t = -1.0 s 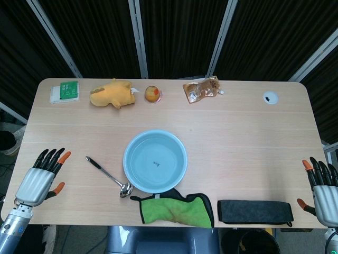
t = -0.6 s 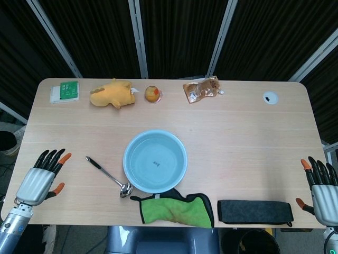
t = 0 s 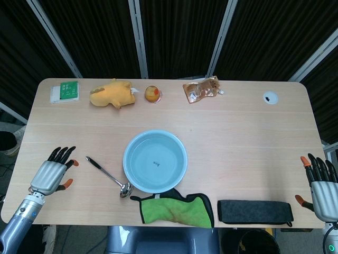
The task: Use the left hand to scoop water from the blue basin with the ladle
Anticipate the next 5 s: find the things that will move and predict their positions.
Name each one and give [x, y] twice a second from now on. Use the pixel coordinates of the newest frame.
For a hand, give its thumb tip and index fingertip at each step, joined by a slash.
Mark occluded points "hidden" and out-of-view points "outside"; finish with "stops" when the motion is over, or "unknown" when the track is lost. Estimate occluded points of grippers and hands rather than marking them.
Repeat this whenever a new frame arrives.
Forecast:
metal ladle with black handle: [111, 177] [111, 177] [111, 177] [111, 177] [111, 177] [112, 179] [113, 194] [114, 196] [119, 179] [132, 163] [145, 162]
left robot hand: [72, 180]/[78, 165] [89, 178]/[90, 171] [99, 175]/[100, 169] [104, 175]/[105, 170] [106, 175]/[106, 171] [107, 178]/[108, 175] [105, 194]/[106, 190] [105, 194]/[107, 191] [109, 178]/[111, 175] [123, 162]/[125, 159] [137, 161]/[138, 158]
right robot hand: [296, 196]/[302, 157] [299, 195]/[305, 156] [303, 195]/[311, 155] [305, 194]/[314, 154] [306, 193]/[316, 153] [305, 193]/[315, 153] [304, 194]/[313, 155] [305, 196]/[314, 156] [306, 196]/[316, 155] [312, 196]/[323, 155] [325, 204]/[335, 162]

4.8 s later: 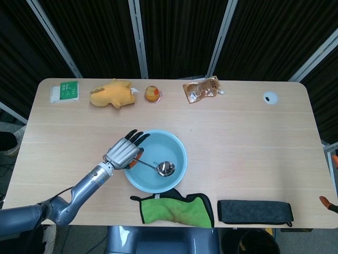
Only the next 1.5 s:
metal ladle with black handle: [144, 162] [147, 162] [138, 159] [130, 157]
left robot hand: [136, 161]/[137, 158] [138, 161]/[140, 159] [129, 159]/[131, 156] [121, 157]/[123, 153]
right robot hand: [321, 197]/[333, 156] [331, 214]/[337, 170] [322, 202]/[330, 161] [314, 193]/[324, 154]

